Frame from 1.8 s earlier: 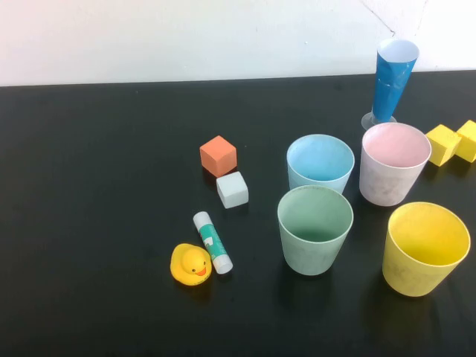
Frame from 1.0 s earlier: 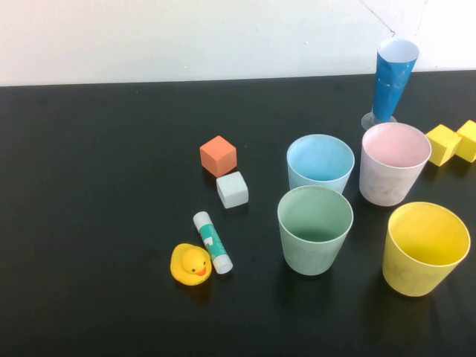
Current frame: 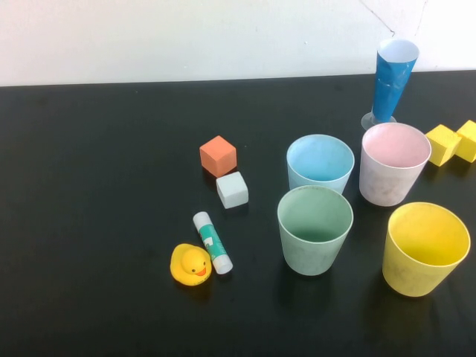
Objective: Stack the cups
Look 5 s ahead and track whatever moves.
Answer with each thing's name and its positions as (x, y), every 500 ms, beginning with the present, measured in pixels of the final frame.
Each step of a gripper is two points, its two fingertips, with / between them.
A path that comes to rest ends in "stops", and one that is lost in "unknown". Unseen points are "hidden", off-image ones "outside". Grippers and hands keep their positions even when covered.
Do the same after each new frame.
green cup: (315, 230) (315, 230) (315, 230) (315, 230) (305, 226) (294, 222) (290, 195) (310, 108) (313, 140) (318, 156) (321, 165)
robot's left gripper: outside outside outside (106, 172)/(106, 172) (258, 193)/(274, 208) (286, 217)/(306, 234) (281, 187)/(283, 189) (311, 119)/(313, 120) (313, 139)/(315, 140) (299, 129)/(314, 137) (253, 147)/(253, 147)

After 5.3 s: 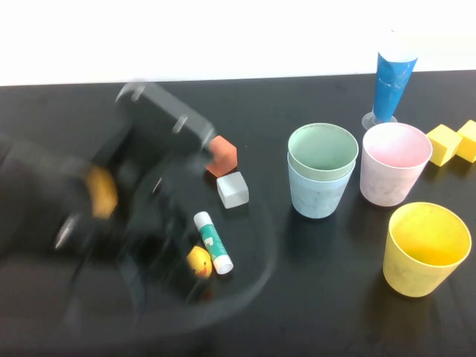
pink cup: (393, 164) (393, 164) (393, 164) (423, 130) (460, 108) (445, 209) (430, 226) (436, 179) (416, 119) (371, 83) (346, 116)
yellow cup: (425, 248) (425, 248) (425, 248) (425, 248) (425, 248) (424, 248) (424, 238) (427, 192) (405, 132) (360, 95) (339, 127)
robot's left gripper: (197, 237)/(197, 237) (140, 296)/(140, 296) (135, 298)/(135, 298) (134, 297)/(134, 297) (135, 293)/(135, 293) (138, 288)/(138, 288) (138, 296)/(139, 297) (132, 291)/(133, 291) stops
robot's right gripper: outside outside (420, 144)/(442, 127) (408, 160)/(410, 158) outside (467, 186)/(467, 185) (430, 214)/(440, 202) (413, 226)/(415, 223) (425, 77)/(429, 73) (342, 97)/(344, 94) (338, 110)/(346, 99)

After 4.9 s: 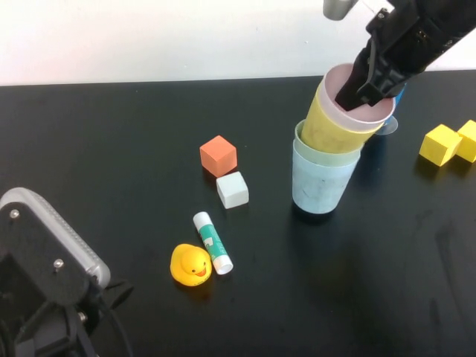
pink cup: (351, 109) (324, 144) stops
yellow cup: (344, 120) (322, 155) stops
robot's left gripper: (128, 288)/(128, 288) (121, 283)/(121, 283) (31, 314)/(31, 314) outside outside outside outside outside outside outside (15, 346)/(15, 346)
robot's right gripper: (341, 108)/(345, 102) (346, 87)/(355, 75) (410, 105)/(410, 105) outside outside outside outside outside outside stops

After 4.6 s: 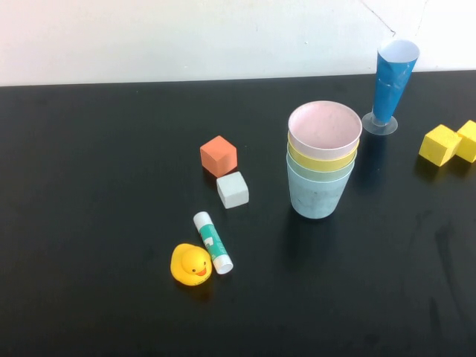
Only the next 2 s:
robot's left gripper: outside (12, 345)/(12, 345) outside outside outside

